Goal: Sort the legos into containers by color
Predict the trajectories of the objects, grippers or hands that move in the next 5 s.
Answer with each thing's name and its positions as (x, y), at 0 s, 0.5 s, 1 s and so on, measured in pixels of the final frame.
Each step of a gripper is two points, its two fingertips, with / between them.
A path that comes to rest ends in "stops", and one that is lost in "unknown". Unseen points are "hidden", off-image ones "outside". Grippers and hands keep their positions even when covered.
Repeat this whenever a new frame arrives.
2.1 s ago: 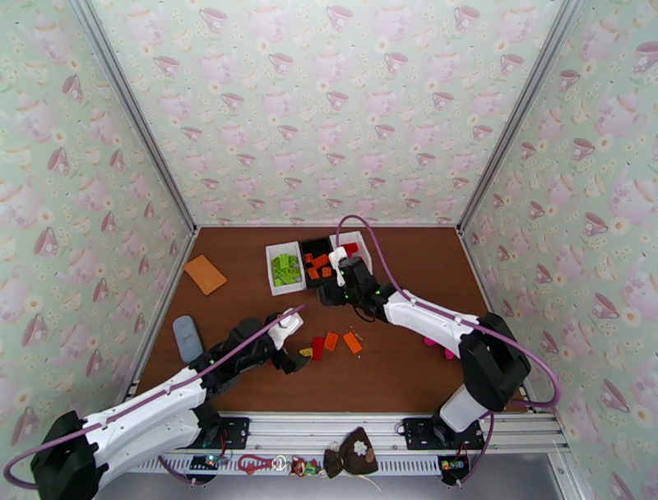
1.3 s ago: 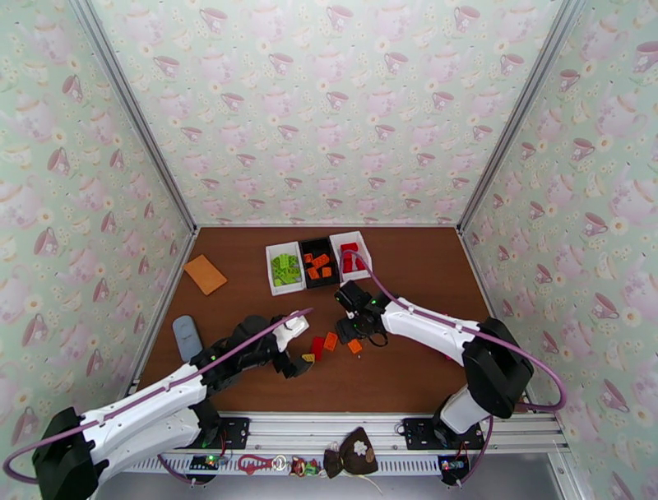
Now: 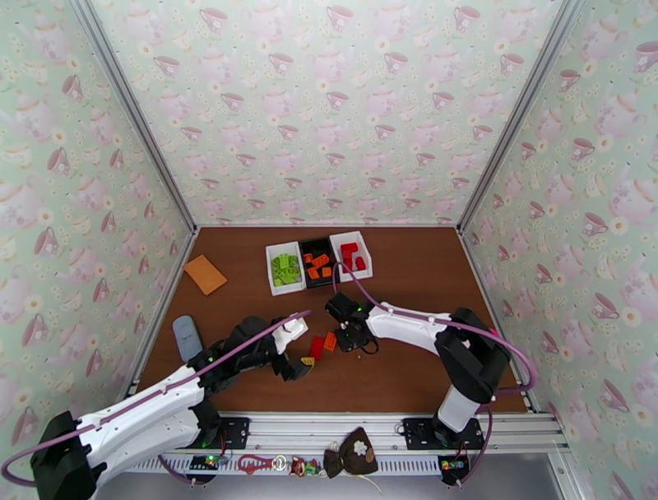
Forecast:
long red lego brick: (317, 348) (317, 348) (317, 348) (317, 348) (317, 348) (317, 348) (317, 348) hidden hidden hidden (323, 308)
left gripper: (314, 360)/(290, 324) (314, 351)/(286, 320) (315, 342)/(282, 317) (308, 333)/(275, 314) (299, 324)/(268, 311) (290, 315)/(260, 307) (280, 308)/(250, 304) (272, 306)/(241, 306) (269, 306)/(238, 308) (270, 308)/(240, 310) (289, 312)/(259, 309)
right gripper: (347, 349)/(357, 339) (335, 324)/(344, 315) (319, 276)/(325, 265) (318, 282)/(324, 270) (321, 302)/(328, 289) (323, 321)/(331, 308) (318, 351)/(325, 330) (314, 364)/(321, 337) (313, 362)/(320, 337) (313, 357)/(320, 335) (318, 318)/(327, 302)

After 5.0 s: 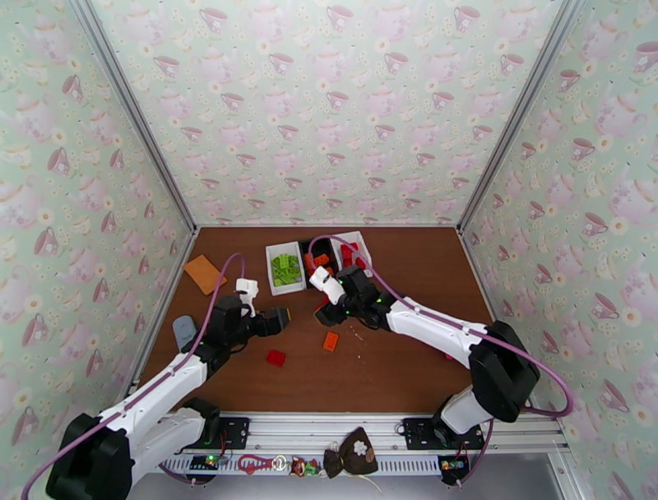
long red lego brick: (323, 308) hidden hidden hidden (350, 264) hidden (350, 264) (350, 264) (350, 264) hidden hidden
left gripper: (289, 312)/(259, 309) (313, 321)/(288, 308) (323, 315)/(299, 299) (322, 314)/(297, 298) (312, 313)/(287, 300) (297, 337)/(272, 329) (289, 358)/(267, 352) (287, 361)/(268, 355) (297, 347)/(280, 341) (323, 312)/(308, 306) (349, 277)/(337, 271)
right gripper: (318, 318)/(327, 302) (334, 280)/(339, 265) (339, 259)/(344, 247) (340, 252)/(347, 241) (340, 258)/(349, 245) (339, 274)/(351, 261) (339, 282)/(354, 268) (339, 283)/(355, 268) (342, 284)/(358, 271) (347, 286)/(368, 276) (353, 289)/(377, 281)

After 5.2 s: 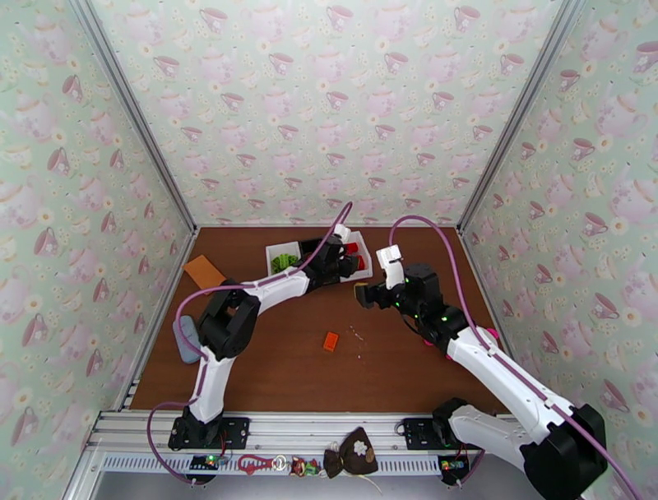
orange lego brick: (330, 342) (330, 342) (330, 342) (330, 342) (330, 342) hidden hidden hidden (336, 290) (326, 272) hidden
left gripper: (359, 263)/(349, 257) (359, 248)/(346, 242) (358, 245)/(338, 237) (339, 241)/(315, 234) (315, 238)/(290, 235) (306, 240)/(281, 238) (305, 243)/(280, 241) (303, 254)/(277, 251) (299, 271)/(271, 266) (300, 286)/(274, 278) (303, 294)/(278, 282)
right gripper: (356, 290)/(380, 283) (359, 298)/(383, 288) (355, 316)/(378, 302) (342, 347)/(357, 325) (334, 357)/(343, 333) (328, 356)/(335, 332) (326, 350)/(333, 328) (327, 332)/(335, 313) (328, 308)/(339, 292) (320, 280)/(330, 265) (312, 260)/(320, 248)

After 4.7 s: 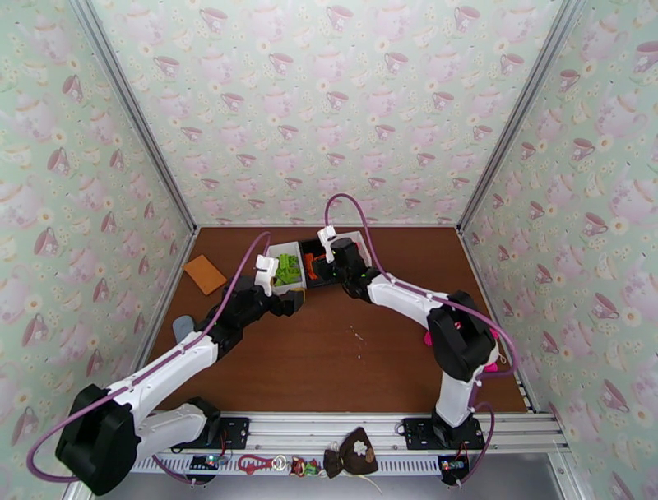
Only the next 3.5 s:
left gripper: (302, 292)/(277, 281) (303, 295)/(279, 283) (303, 297)/(279, 284) (298, 294)/(273, 284) (280, 288)/(252, 282) (265, 287)/(223, 282) (245, 288)/(205, 291) (245, 285)/(203, 290)
right gripper: (315, 267)/(323, 253) (311, 255)/(319, 245) (308, 254)/(320, 241) (313, 255)/(330, 243) (347, 273)/(374, 266) (403, 283)/(445, 283) (401, 286)/(441, 288) (401, 284)/(441, 287)

